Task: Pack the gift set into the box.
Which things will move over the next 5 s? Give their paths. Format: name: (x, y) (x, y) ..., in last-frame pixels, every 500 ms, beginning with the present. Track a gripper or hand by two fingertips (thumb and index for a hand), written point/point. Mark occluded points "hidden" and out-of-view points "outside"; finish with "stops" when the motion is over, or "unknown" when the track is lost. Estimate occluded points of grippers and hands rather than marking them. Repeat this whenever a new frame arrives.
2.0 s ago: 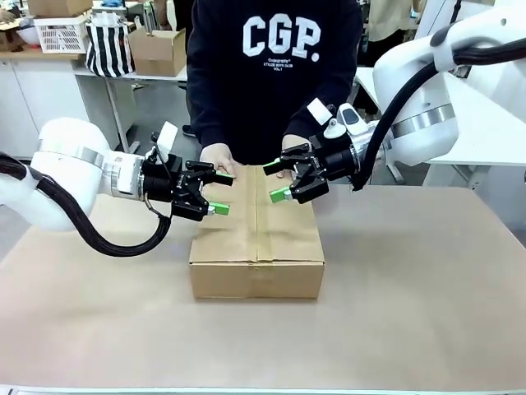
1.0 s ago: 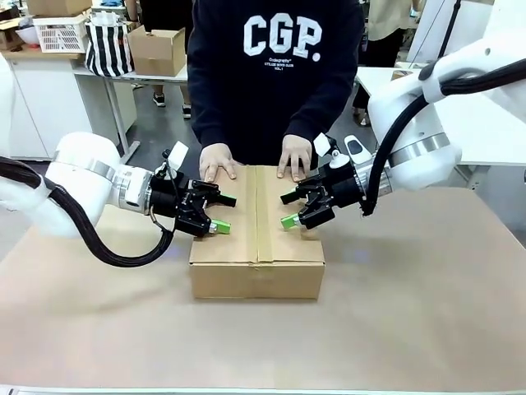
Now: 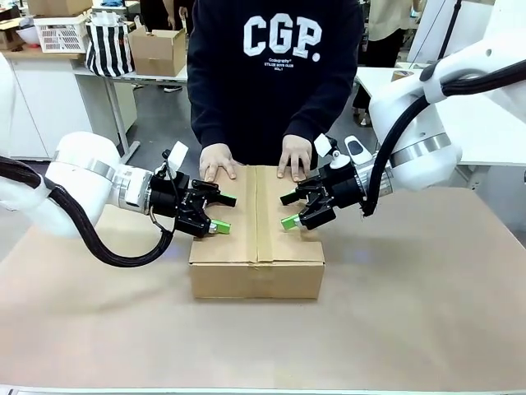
brown packing tape roll: (403, 78) (403, 78) (403, 78) (407, 75) (413, 70) (356, 65) (273, 71) (262, 95) (262, 110) (255, 129) (253, 154)
hand on the left: (238, 165)/(234, 178) (284, 166)/(279, 175) outside outside (302, 156)/(298, 165) (310, 115)/(307, 126) (273, 45)/(281, 57) (265, 66)/(270, 74) (266, 82)/(273, 97) (261, 136)/(270, 151) (263, 252)/(273, 267)
hand on the right: (281, 163)/(279, 177) (328, 155)/(332, 165) outside outside (410, 66)/(413, 72) (351, 66)/(357, 61) (276, 61)/(273, 71) (268, 80)/(267, 88) (267, 88)/(267, 97) (251, 110)/(260, 125) (249, 140)/(262, 147)

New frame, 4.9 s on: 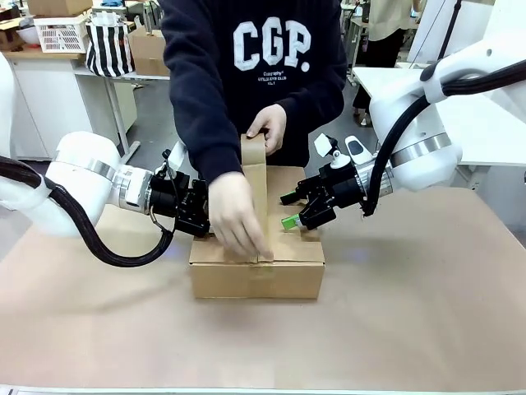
brown packing tape roll: (253, 151) (255, 169) (257, 169) (259, 164) (259, 146) (255, 136) (256, 143) (257, 154) (268, 160) (291, 160) (296, 162)
hand on the left: (262, 244)/(271, 258) (268, 288)/(278, 306) (267, 286)/(268, 309) (273, 235)/(276, 263) (269, 157)/(275, 184) (262, 141)/(267, 164) (262, 146)/(267, 166) (264, 155)/(267, 172) (266, 162)/(271, 178) (269, 164)/(276, 180) (268, 165)/(275, 179)
hand on the right: (248, 136)/(261, 144) (250, 155)/(264, 160) (252, 155)/(266, 160) (255, 150)/(268, 157) (255, 130)/(265, 141) (253, 124)/(263, 132) (253, 133)/(262, 140) (254, 144)/(262, 153) (264, 150)/(273, 158) (283, 149)/(297, 156) (287, 153)/(301, 157)

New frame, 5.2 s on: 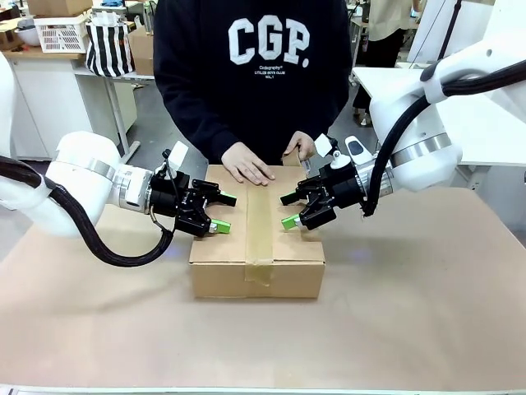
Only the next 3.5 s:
brown packing tape roll: (295, 164) hidden hidden hidden hidden (327, 182) stops
hand on the left: (266, 166)/(275, 179) outside outside outside outside (204, 178)/(200, 184) stops
hand on the right: (285, 154)/(299, 158) outside outside outside outside (322, 180)/(332, 184) stops
robot's left gripper: (231, 229)/(237, 202) (231, 229)/(237, 202) (231, 229)/(237, 202) (230, 227)/(236, 201) (210, 175)/(219, 172) (147, 156)/(155, 184) (154, 156)/(162, 184) (153, 158)/(161, 185)
robot's right gripper: (282, 204)/(282, 224) (282, 204)/(282, 224) (282, 204)/(282, 224) (282, 203)/(282, 222) (305, 179)/(302, 176) (371, 176)/(380, 152) (363, 176)/(372, 152) (365, 175)/(373, 152)

